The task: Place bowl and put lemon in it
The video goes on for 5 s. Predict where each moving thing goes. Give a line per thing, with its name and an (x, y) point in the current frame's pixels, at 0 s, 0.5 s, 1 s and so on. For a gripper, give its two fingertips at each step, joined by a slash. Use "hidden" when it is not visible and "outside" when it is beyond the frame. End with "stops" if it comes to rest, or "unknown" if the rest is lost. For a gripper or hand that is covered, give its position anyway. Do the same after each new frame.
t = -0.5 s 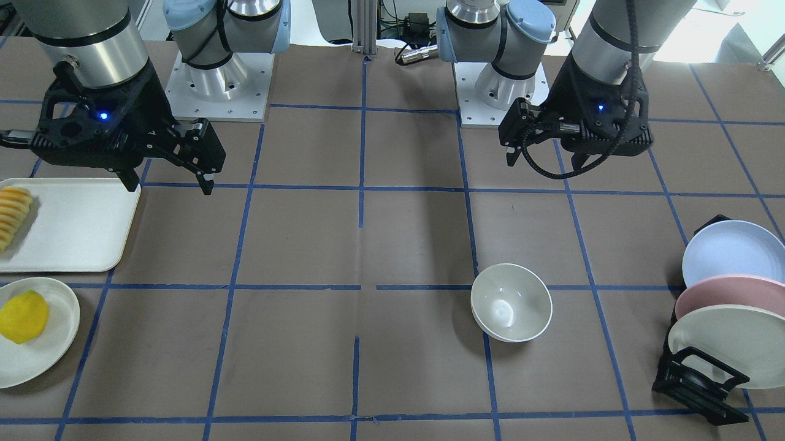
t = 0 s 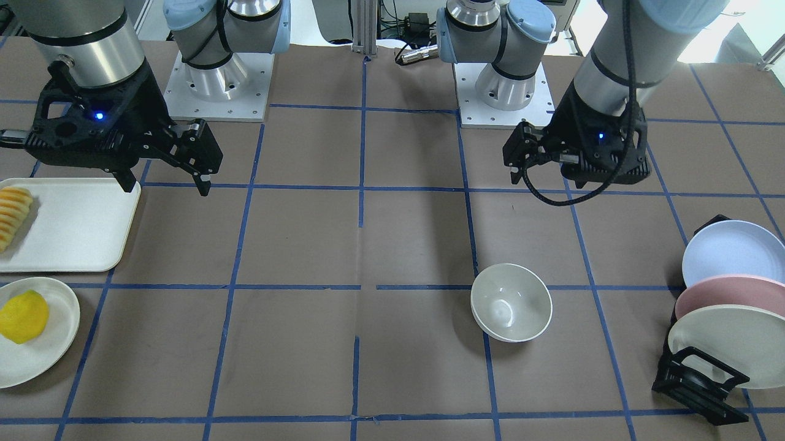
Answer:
white bowl: (512, 303) (512, 303) (511, 302) (506, 300) (501, 298) (478, 295) (428, 290) (378, 286) (362, 284) stops
yellow lemon: (23, 316) (23, 316) (23, 316) (23, 316) (23, 316) (20, 304) (13, 274) (5, 244) (86, 237) (210, 243) (300, 255)
robot's left gripper: (574, 186)/(516, 183) (596, 279)/(544, 274) (577, 306)/(531, 299) (559, 312)/(525, 308) (539, 305)/(539, 305) (511, 299)/(511, 299) (422, 288)/(422, 288) (396, 280)/(396, 280) (433, 284)/(395, 285) (520, 246)/(467, 244) (571, 177)/(512, 175)
robot's right gripper: (205, 192)/(136, 188) (101, 213)/(32, 207) outside outside (35, 302)/outside (46, 310)/(1, 319) (30, 310)/outside (5, 255)/outside (67, 208)/(24, 212) (213, 226)/(175, 226) (344, 245)/(310, 246)

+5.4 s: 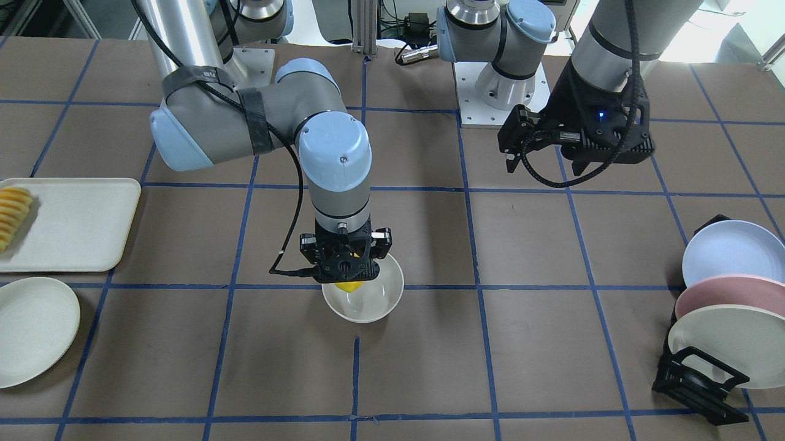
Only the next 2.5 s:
yellow lemon: (350, 272) (353, 278) (356, 284) (359, 290) stops
robot's right gripper: (363, 262)/(332, 264) (369, 276)/(340, 278) (378, 279)/(342, 282) (375, 244)/(323, 248) (341, 159)/(280, 162) (245, 168)/(182, 164)

